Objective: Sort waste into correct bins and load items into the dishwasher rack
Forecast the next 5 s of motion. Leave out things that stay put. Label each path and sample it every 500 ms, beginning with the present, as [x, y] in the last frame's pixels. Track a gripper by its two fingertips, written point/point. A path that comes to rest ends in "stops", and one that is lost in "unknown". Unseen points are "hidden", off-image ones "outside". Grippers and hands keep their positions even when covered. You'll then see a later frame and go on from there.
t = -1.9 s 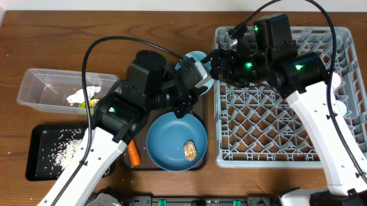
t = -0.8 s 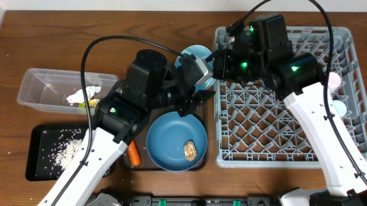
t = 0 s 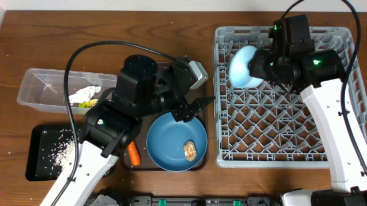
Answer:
light blue bowl: [247, 67] [287, 80] [286, 78] [286, 77] [286, 77] stops
robot's left gripper: [204, 72]/[217, 96] [201, 76]/[215, 99] [197, 81]/[211, 102] [176, 83]/[198, 106] [130, 77]/[163, 87] [105, 79]/[139, 82] [104, 78]/[139, 81] [107, 78]/[140, 82] stops
robot's right gripper: [252, 65]/[264, 69] [295, 56]/[312, 58] [301, 67]/[320, 71] [303, 78]/[319, 91] [286, 87]/[300, 99] [300, 88]/[314, 103] [287, 93]/[295, 107] [290, 82]/[296, 93] [282, 80]/[291, 93] [286, 81]/[292, 91] [289, 81]/[292, 86]

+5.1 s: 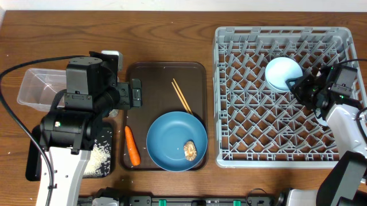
light blue bowl: [284, 74] [287, 78] [290, 82] [280, 74] [281, 66] [286, 66] [286, 69] [279, 69] [286, 62] stops
robot's right gripper: [289, 82]/[292, 86] [295, 87]/[296, 87] [306, 87]/[306, 87] [301, 74]/[301, 74] [301, 59]/[301, 59] [306, 59]/[306, 59] [299, 62]/[299, 62] [282, 62]/[285, 61] [282, 63]/[285, 62] [276, 47]/[287, 48] [250, 10]/[271, 8]

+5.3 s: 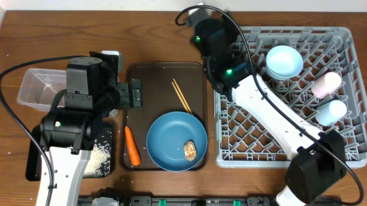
light blue bowl: [284, 62] hidden [284, 62] [287, 61] [292, 58] [295, 58] hidden [310, 58] [302, 57] [295, 55] [297, 51]
robot's right gripper: [200, 36]/[222, 21] [249, 61]/[269, 64] [296, 58]/[307, 69] [294, 67]/[302, 75] [296, 72]/[296, 72] [316, 66]/[316, 66] [322, 63]/[322, 63] [324, 54]/[324, 54] [309, 58]/[309, 58] [306, 56]/[306, 56] [306, 50]/[306, 50]

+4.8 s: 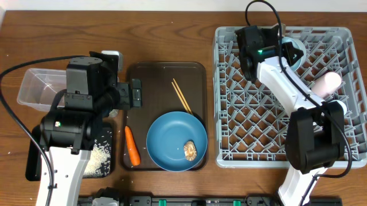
light blue bowl: [290, 54] [303, 49] [303, 49] [302, 49] [302, 49] [282, 55] [248, 66] [215, 77] [205, 83] [201, 87] [195, 90]
robot's left gripper: [109, 79]/[142, 82] [109, 79]/[142, 82] [109, 79]/[142, 82] [116, 75]/[148, 78] [126, 82]/[156, 85] [127, 82]/[157, 85] [127, 77]/[157, 81] [136, 83]/[165, 89] [156, 87]/[178, 94] [158, 86]/[180, 93] [165, 83]/[186, 92]
robot's right gripper: [303, 52]/[303, 52] [306, 50]/[306, 50] [288, 53]/[300, 54] [292, 59]/[306, 65] [308, 58]/[318, 69] [309, 64]/[309, 64] [303, 57]/[303, 57] [232, 74]/[232, 74] [210, 78]/[210, 78] [215, 80]/[215, 80] [211, 79]/[211, 79]

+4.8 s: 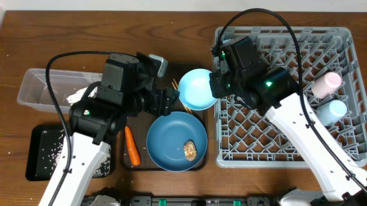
light blue bowl: [198, 89] [190, 90] [188, 90] [193, 88] [194, 84] [198, 81] [204, 80] [210, 80] [224, 78] [240, 81] [238, 92]
robot's left gripper: [159, 83]/[181, 92] [168, 86]/[188, 93] [179, 82]/[179, 82] [185, 80]/[185, 80] [185, 71]/[186, 71] [184, 68]/[186, 69] [183, 65]/[197, 71] [178, 64]/[200, 72] [177, 64]/[199, 72] [176, 66]/[198, 73] [174, 71]/[197, 79]
robot's right gripper: [215, 79]/[215, 79] [205, 78]/[205, 78] [201, 80]/[208, 78] [201, 74]/[216, 70] [202, 78]/[206, 78] [205, 76]/[208, 75] [213, 73]/[216, 72] [222, 73]/[224, 72] [235, 71]/[238, 71] [282, 63]/[285, 62] [276, 70]/[283, 70]

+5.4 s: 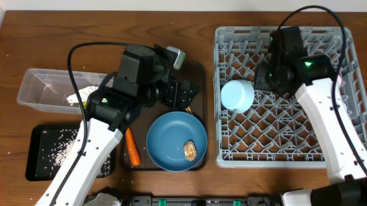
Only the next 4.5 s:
orange carrot: [132, 146] [132, 146] [132, 146] [132, 146] [132, 146] [132, 147] [126, 148] [107, 142] [100, 141] [92, 141]
robot's left gripper: [179, 77]/[201, 87] [132, 98]/[158, 100] [130, 111]/[155, 111] [122, 126]/[148, 125] [124, 152]/[144, 145] [130, 159]/[141, 154] [132, 153]/[135, 152] [98, 147]/[101, 144] [83, 152]/[85, 148] [83, 153]/[95, 134]
robot's right gripper: [258, 81]/[267, 82] [229, 78]/[240, 78] [195, 99]/[205, 94] [185, 98]/[194, 94] [187, 102]/[196, 98] [188, 102]/[195, 98] [189, 102]/[195, 99] [190, 102]/[197, 99] [190, 102]/[197, 99] [204, 84]/[216, 78]

